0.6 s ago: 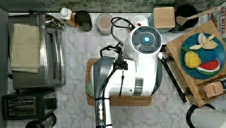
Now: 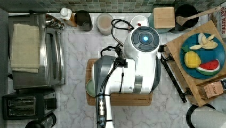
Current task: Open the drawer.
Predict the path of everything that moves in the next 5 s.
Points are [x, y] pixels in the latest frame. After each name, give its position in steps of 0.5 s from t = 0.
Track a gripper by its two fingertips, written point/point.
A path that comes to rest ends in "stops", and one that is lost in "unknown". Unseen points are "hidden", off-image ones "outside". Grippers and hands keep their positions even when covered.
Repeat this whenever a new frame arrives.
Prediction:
wooden drawer with black handle: [196, 68] [196, 68] [196, 68] [196, 68] [196, 68] [196, 68] [196, 68] [196, 68] [196, 68] [194, 69] [189, 72]
gripper: [137, 65]/[123, 52] [138, 63]/[121, 58] [144, 65]/[127, 68] [163, 65]/[147, 69] [173, 68]/[157, 73] [178, 68]/[162, 75] [178, 69]/[164, 75] [176, 75]/[161, 81] [175, 76]/[161, 81] [173, 78]/[160, 84] [168, 79]/[156, 87]

